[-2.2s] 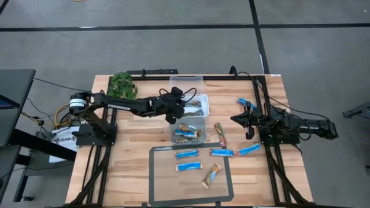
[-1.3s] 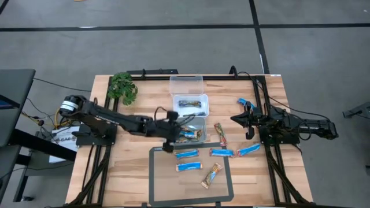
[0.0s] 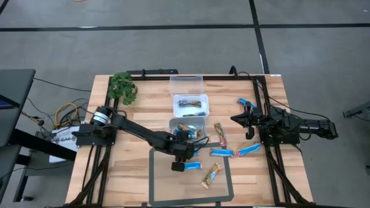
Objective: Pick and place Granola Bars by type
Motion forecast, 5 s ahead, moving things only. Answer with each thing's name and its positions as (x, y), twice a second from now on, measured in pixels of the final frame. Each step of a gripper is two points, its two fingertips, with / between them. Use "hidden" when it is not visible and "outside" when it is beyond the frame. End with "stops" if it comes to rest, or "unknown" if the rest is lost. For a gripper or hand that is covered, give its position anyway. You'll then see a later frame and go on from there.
robot's left gripper: (188, 150)/(187, 155) (185, 151)/(185, 155) (184, 154)/(184, 158) (184, 157)/(183, 162) (184, 158)/(184, 159) (185, 155)/(184, 159) stops

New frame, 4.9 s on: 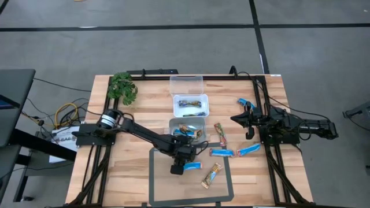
blue granola bar: hidden hidden hidden hidden hidden hidden (185, 157) (185, 157) (185, 157) hidden (187, 125)
robot's left gripper: (185, 156)/(184, 161) (186, 157)/(185, 160) (185, 159)/(185, 159) (184, 158)/(184, 158) (185, 157)/(185, 157) (189, 154)/(188, 161) (190, 153)/(189, 161) (189, 154)/(188, 160) (189, 157)/(188, 158) (194, 153)/(194, 155) (192, 112)/(192, 114)

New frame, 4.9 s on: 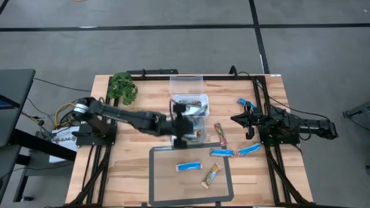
blue granola bar: (187, 125) hidden hidden hidden (195, 90) stops
robot's left gripper: (193, 122)/(193, 124) (183, 82)/(184, 84) (187, 80)/(187, 81) (188, 83)/(187, 84) (186, 79)/(185, 84) (189, 85)/(188, 91) (187, 123)/(185, 128) (180, 155)/(177, 161) (183, 159)/(181, 165) (187, 161)/(185, 167) (187, 161)/(186, 169)

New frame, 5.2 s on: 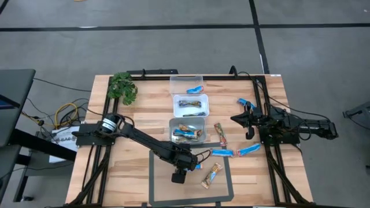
blue granola bar: (189, 166) (189, 167) (190, 166) (190, 165) (195, 144) (192, 136) (187, 131) (185, 129) stops
robot's left gripper: (187, 162)/(186, 171) (187, 162)/(185, 171) (187, 163)/(186, 168) (188, 164)/(187, 167) (191, 146)/(191, 150) (187, 119)/(186, 122) (184, 129)/(183, 132) (185, 127)/(184, 133) (178, 127)/(177, 134) (157, 125)/(156, 133) (152, 125)/(151, 133)

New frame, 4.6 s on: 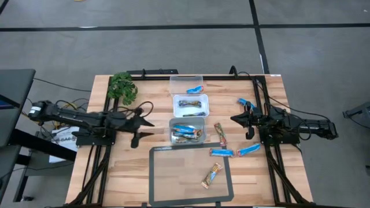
robot's left gripper: (155, 126)/(155, 133) (151, 125)/(150, 133) (145, 124)/(144, 131) (145, 127)/(143, 134) stops
robot's right gripper: (231, 118)/(231, 118) (231, 118)/(231, 118) (231, 118)/(231, 118) (231, 118)/(231, 118) (231, 118)/(231, 118) (231, 116)/(231, 116) (232, 113)/(232, 113) (224, 106)/(224, 106) (236, 98)/(236, 98) (244, 101)/(248, 97) (245, 107)/(250, 100)

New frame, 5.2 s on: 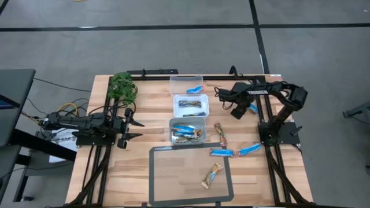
blue granola bar: (247, 105) (247, 105) (247, 106) hidden hidden (190, 102) (189, 104) (188, 108) stops
robot's right gripper: (246, 108)/(250, 102) (244, 109)/(249, 104) (244, 106)/(245, 105) (226, 98)/(227, 97) (203, 94)/(204, 93) (190, 102)/(190, 100) (189, 106)/(190, 101) (189, 106)/(191, 100) (210, 136)/(212, 131) (221, 133)/(226, 129) (219, 135)/(226, 130)

